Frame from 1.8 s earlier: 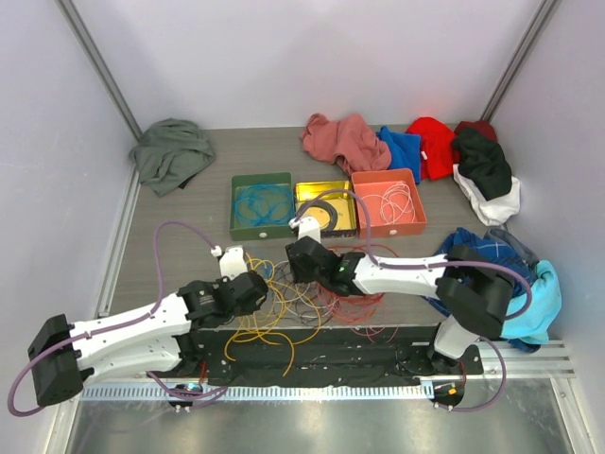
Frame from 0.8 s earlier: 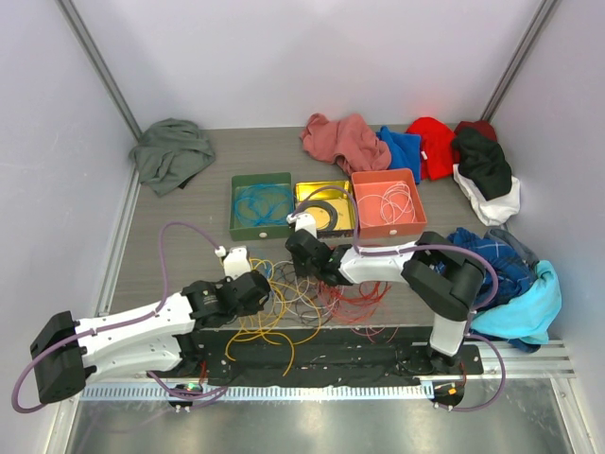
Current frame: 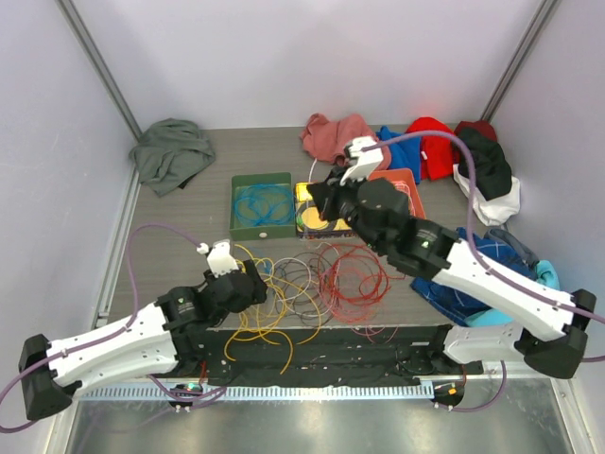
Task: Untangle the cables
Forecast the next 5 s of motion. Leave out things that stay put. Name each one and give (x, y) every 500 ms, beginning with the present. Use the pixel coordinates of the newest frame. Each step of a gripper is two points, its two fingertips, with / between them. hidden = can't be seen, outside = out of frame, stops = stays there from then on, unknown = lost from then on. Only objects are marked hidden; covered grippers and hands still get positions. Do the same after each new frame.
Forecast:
white cable: (304, 270) (318, 250) (326, 237) (323, 239) (330, 232) (316, 241) (290, 211) (283, 197) (302, 196) (313, 199) (329, 219)
robot's left gripper: (240, 290)/(265, 284) (243, 267)/(274, 264) (283, 246)/(308, 256) (311, 242)/(337, 256) (314, 229)/(315, 229) (286, 151)/(286, 151) (286, 97)/(286, 97) (294, 89)/(295, 90) (286, 105)/(287, 105) (297, 141)/(297, 141) (319, 150)/(319, 150)
robot's right gripper: (311, 186)/(311, 186) (351, 131)/(351, 131) (386, 94)/(386, 94) (368, 114)/(368, 114) (390, 131)/(390, 131) (345, 193)/(369, 188) (317, 224)/(337, 216) (295, 235)/(314, 226) (306, 213)/(306, 213) (359, 159)/(359, 159) (323, 207)/(339, 200)

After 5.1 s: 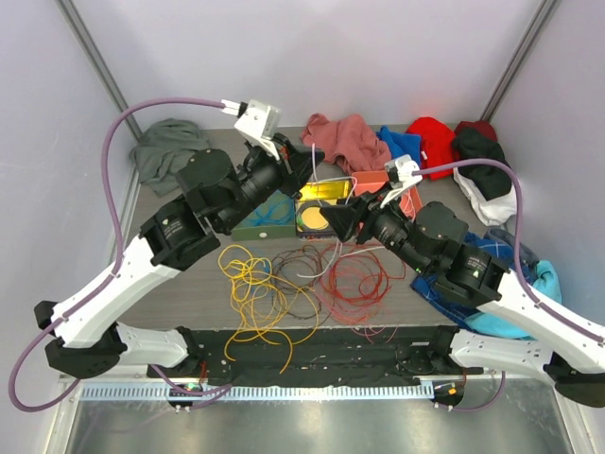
white cable: (333, 223) (314, 228) (318, 216) (351, 172) (374, 150) (376, 160) (376, 183) (381, 189) (386, 195) stops
robot's left gripper: (323, 152)/(323, 152) (337, 151)/(338, 152) (338, 160)/(341, 161) (251, 214)/(285, 218) (224, 259)/(253, 254) (228, 264)/(256, 259) (233, 266)/(262, 262) (232, 267)/(260, 263) (234, 269)/(263, 264) stops
robot's right gripper: (322, 208)/(338, 200) (309, 219)/(327, 210) (317, 205)/(318, 205) (373, 167)/(373, 167) (394, 160)/(395, 160) (395, 164)/(395, 164) (403, 185)/(403, 185) (417, 198)/(417, 198) (407, 196)/(420, 201) (397, 189)/(409, 193) (350, 236)/(363, 235)

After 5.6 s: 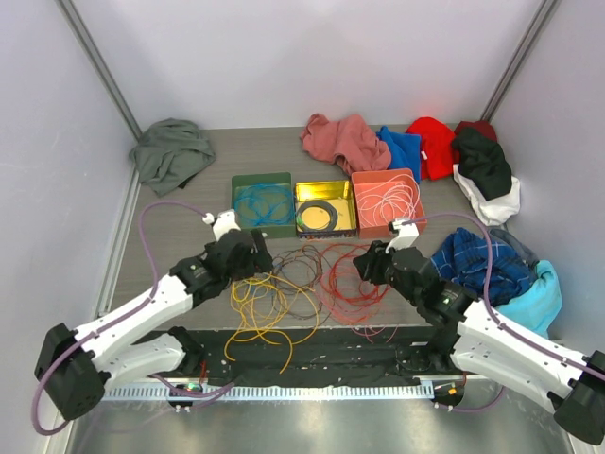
thin blue cable: hidden (266, 270) (266, 270) (266, 270) (265, 270) (263, 269) (263, 259) (272, 259) (277, 264) stops
thin blue cable: (269, 276) (269, 276) (269, 276) (269, 276) (269, 276) (268, 274) (271, 268) (278, 268) (281, 272) stops
robot's left gripper: (239, 266)/(270, 258) (231, 265)/(260, 255) (222, 264)/(247, 252) (245, 259)/(263, 252) (251, 260)/(267, 253) (261, 254)/(262, 254) (249, 213)/(249, 213) (271, 221)/(272, 221) (276, 230)/(277, 230) stops
robot's right gripper: (355, 259)/(367, 258) (355, 262)/(366, 261) (354, 261)/(365, 260) (353, 265)/(364, 264) (354, 264)/(365, 263) (356, 265)/(366, 264) (351, 269)/(362, 268) (328, 259)/(340, 254) (274, 259)/(283, 249) (263, 257)/(274, 249) (270, 259)/(281, 249)

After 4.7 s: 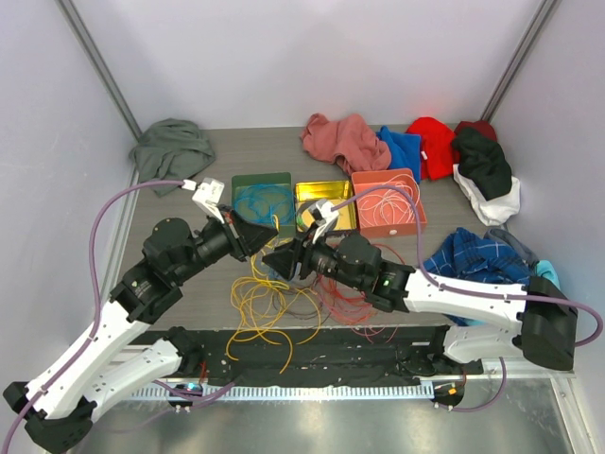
thin blue cable: (276, 268) (275, 268) (274, 268) (287, 256) (323, 230) (340, 211) (363, 187) (351, 192) (308, 205) (272, 199) (267, 200)
robot's left gripper: (276, 229)/(276, 230) (277, 229)/(277, 229) (277, 231)/(277, 231) (269, 233)/(275, 235) (249, 235)/(273, 242) (261, 249)/(282, 253) (264, 233)/(282, 243) (278, 226)/(298, 238) (227, 278)/(247, 266) (219, 293)/(241, 277) (218, 292)/(240, 277)
robot's right gripper: (264, 257)/(276, 248) (270, 259)/(282, 250) (265, 258)/(275, 251) (280, 241)/(280, 241) (349, 220)/(349, 220) (338, 188)/(338, 188) (337, 155)/(337, 155) (322, 169)/(322, 169) (298, 164)/(298, 164) (261, 162)/(261, 162) (256, 176)/(256, 176)

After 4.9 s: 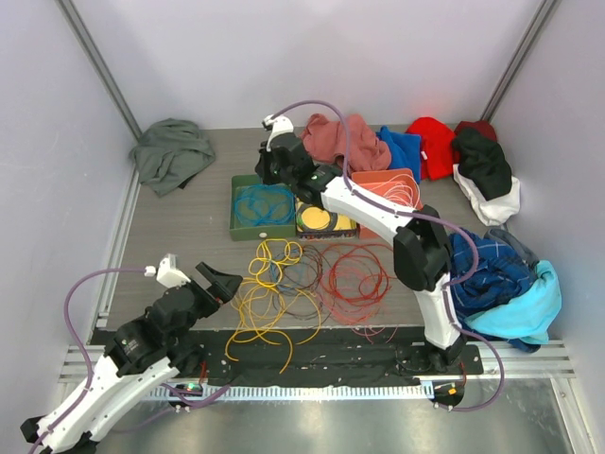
thin blue cable: (285, 273) (285, 273) (285, 273) (285, 273) (285, 273) (285, 273) (270, 242) (257, 205) (261, 146) (273, 139) (269, 162)
robot's left gripper: (218, 292)/(240, 276) (218, 292)/(240, 276) (232, 285)/(259, 273) (263, 276)/(288, 271) (270, 270)/(287, 266) (274, 269)/(276, 269) (267, 255)/(267, 255) (233, 177)/(234, 177) (242, 107)/(242, 107) (248, 122)/(249, 122) (247, 155)/(247, 155)
robot's right gripper: (258, 170)/(258, 170) (248, 182)/(266, 177) (286, 200)/(303, 195) (326, 240)/(340, 236) (337, 242)/(350, 239) (338, 243)/(350, 241) (339, 244)/(349, 242) (341, 244)/(351, 242) (344, 246)/(354, 244) (357, 250)/(367, 248) (359, 250)/(369, 248)

